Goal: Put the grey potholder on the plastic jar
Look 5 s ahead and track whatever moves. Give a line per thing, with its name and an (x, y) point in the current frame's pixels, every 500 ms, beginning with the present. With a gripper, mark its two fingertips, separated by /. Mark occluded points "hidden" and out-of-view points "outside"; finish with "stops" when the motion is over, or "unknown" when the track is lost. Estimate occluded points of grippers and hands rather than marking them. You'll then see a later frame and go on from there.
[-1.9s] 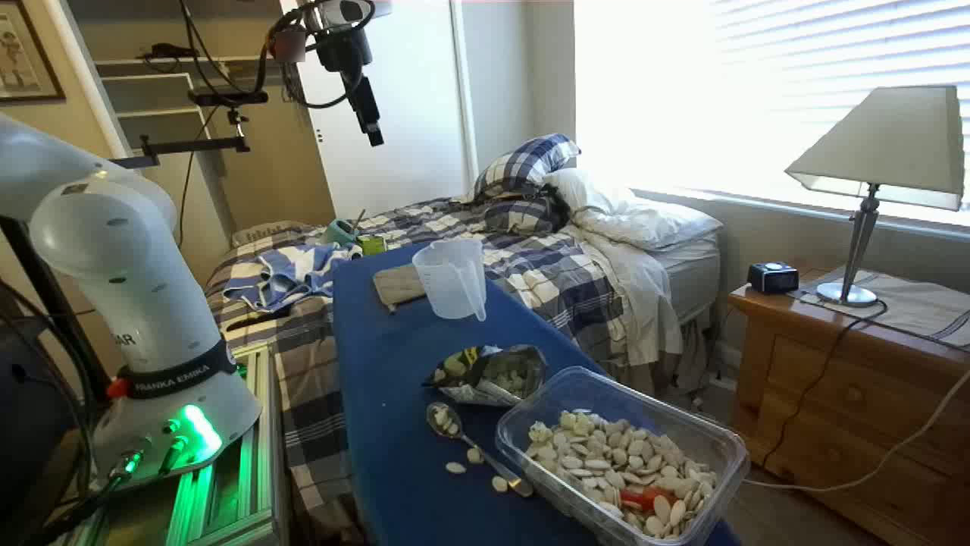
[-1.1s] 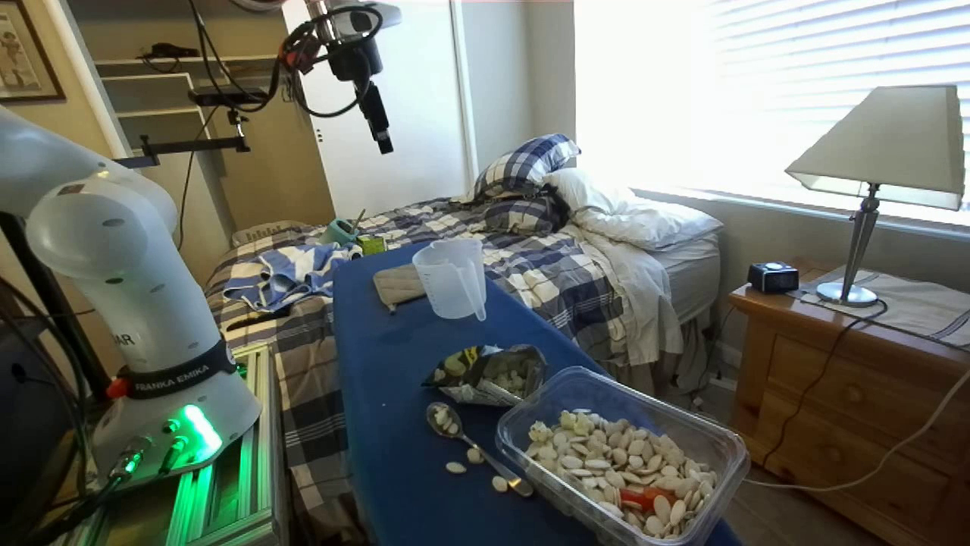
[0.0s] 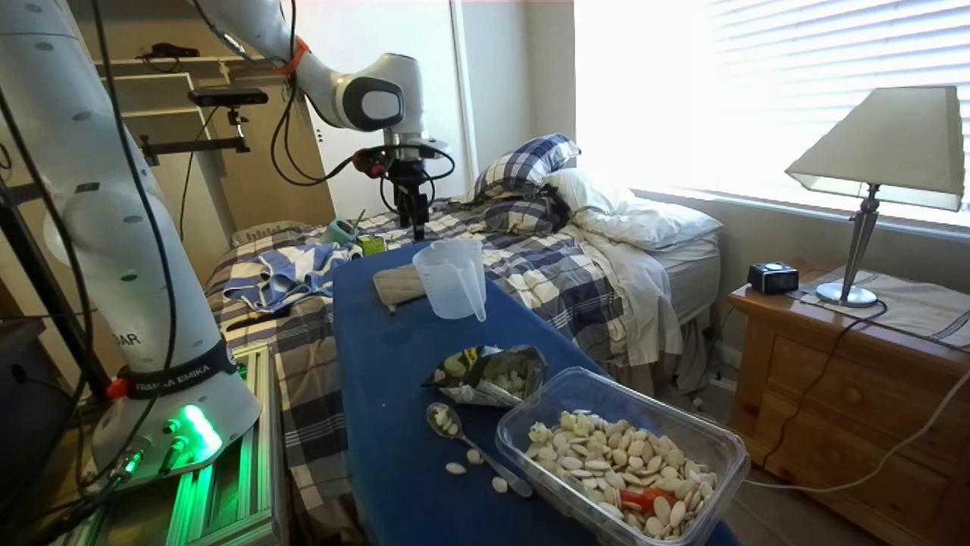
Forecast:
gripper: (418, 238)/(406, 227) (423, 247)/(410, 235) (427, 245)/(410, 236) (440, 247)/(419, 243) (447, 250)/(425, 248) (449, 257)/(430, 256) (444, 258)/(437, 258) (447, 255)/(436, 254) (451, 256)/(432, 254) (449, 262)/(435, 260) (447, 261)/(444, 261)

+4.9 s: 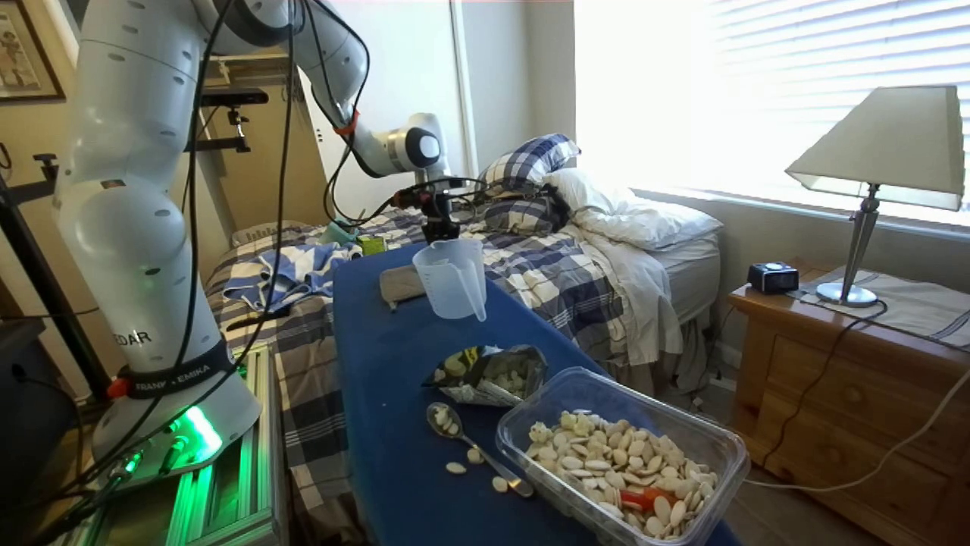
grey potholder: (418, 279) (422, 261) (426, 243) (431, 204) (431, 188) (431, 194) (438, 211) (446, 222) (450, 231) (453, 238) (455, 239)
gripper: (448, 261)/(441, 261) (447, 251)/(445, 251) (448, 215)/(446, 215) (449, 179)/(446, 180) (448, 167)/(445, 168) (453, 178)/(450, 179) (458, 194)/(455, 196) (464, 200)/(461, 202) (467, 205)/(464, 206) stops

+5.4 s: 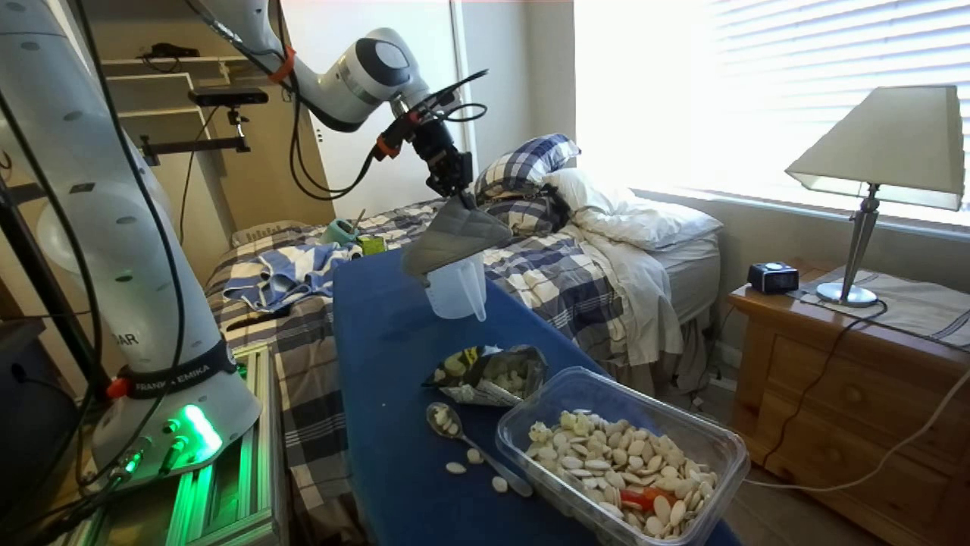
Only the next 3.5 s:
gripper: (470, 207)/(467, 208) (471, 207)/(467, 209) (477, 209)/(470, 212) (485, 206)/(465, 216) (484, 201)/(459, 212) (465, 165)/(450, 172) (429, 143)/(433, 150) (403, 147)/(424, 151)

